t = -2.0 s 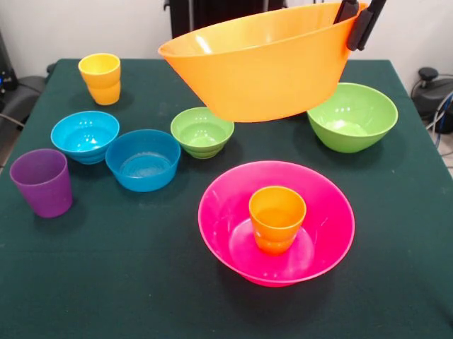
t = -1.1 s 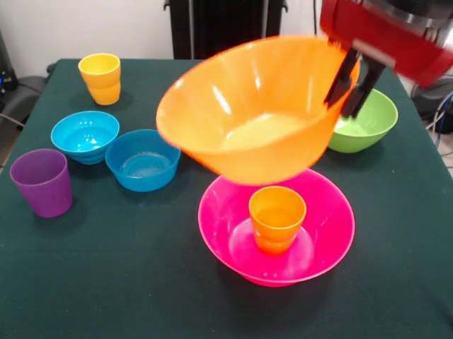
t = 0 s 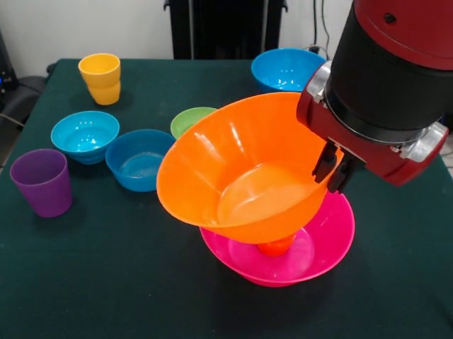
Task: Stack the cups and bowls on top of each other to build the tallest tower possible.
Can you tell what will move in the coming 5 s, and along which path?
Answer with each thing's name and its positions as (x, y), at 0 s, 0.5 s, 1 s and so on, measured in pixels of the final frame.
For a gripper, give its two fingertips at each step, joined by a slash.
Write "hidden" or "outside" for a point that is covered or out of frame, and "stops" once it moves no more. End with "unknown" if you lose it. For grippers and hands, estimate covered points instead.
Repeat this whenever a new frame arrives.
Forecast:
large orange bowl: (251, 167) (265, 157) (280, 151) (279, 155) (274, 175) (274, 200) (275, 209) (277, 211) (278, 203) (284, 175) (289, 156)
gripper: (328, 188)/(328, 188) (340, 190)/(340, 190) (365, 185)/(365, 185) (354, 194)/(354, 194) (345, 213)/(345, 213) (343, 244)/(343, 244) (340, 253)/(340, 253) (343, 254)/(343, 254) (345, 249)/(345, 249) (354, 217)/(354, 217) (361, 195)/(361, 195)

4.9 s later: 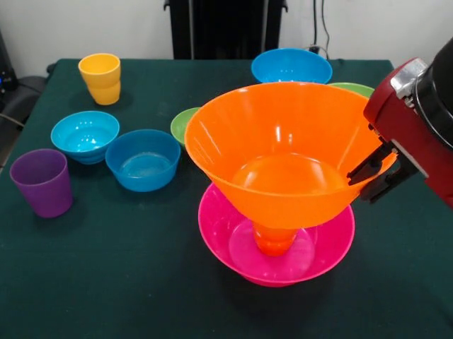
large orange bowl: (290, 153) (287, 166) (277, 182) (266, 190) (261, 185) (266, 187) (274, 189) stops
gripper: (361, 194)/(361, 194) (362, 202)/(362, 202) (346, 225)/(346, 225) (326, 232)/(326, 232) (320, 225)/(320, 225) (326, 225)/(326, 225) (340, 228)/(340, 228) stops

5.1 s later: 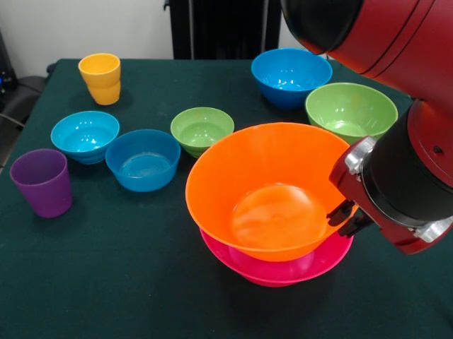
large orange bowl: (275, 191) (274, 195) (267, 204) (265, 208) (275, 210) (296, 211) (292, 200) (272, 186) (256, 185) stops
gripper: (339, 231)/(339, 231) (337, 240)/(337, 240) (337, 244)/(337, 244) (337, 246)/(337, 246) (346, 245)/(346, 245) (380, 241)/(380, 241) (371, 231)/(371, 231) (329, 222)/(329, 222) (317, 227)/(317, 227) stops

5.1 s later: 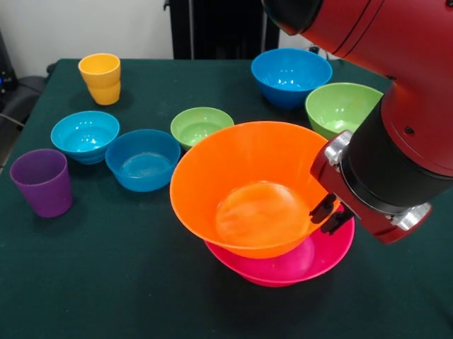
large orange bowl: (257, 189) (264, 202) (281, 208) (302, 205) (297, 207) (292, 209) (300, 206) stops
gripper: (322, 229)/(322, 229) (340, 234)/(340, 234) (355, 237)/(355, 237) (372, 257)/(342, 230) (366, 273)/(337, 246) (363, 276)/(334, 249) (363, 276)/(334, 249) (363, 276)/(334, 249) (364, 275)/(335, 248) (371, 271)/(342, 245) (366, 246)/(366, 246)

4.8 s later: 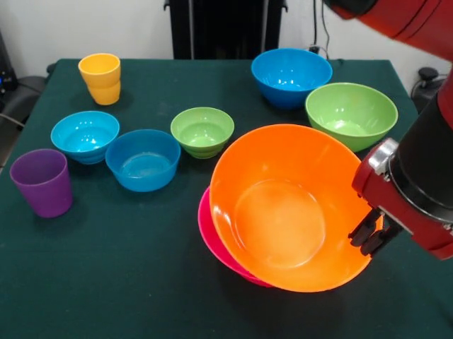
gripper: (362, 252)/(362, 251) (372, 238)/(372, 238) (443, 201)/(443, 201) outside outside outside (437, 188)/(437, 188) (403, 181)/(403, 181) (414, 167)/(414, 167) outside (430, 155)/(430, 155)

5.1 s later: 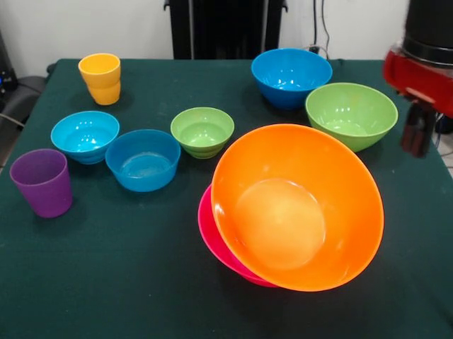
gripper: (414, 155)/(414, 155) (348, 137)/(348, 137) (364, 115)/(364, 115) (383, 109)/(383, 109) (374, 114)/(374, 114) (376, 120)/(376, 120) (379, 114)/(379, 114) (374, 102)/(374, 102) (371, 99)/(371, 99) (378, 107)/(359, 94) (363, 110)/(346, 96)

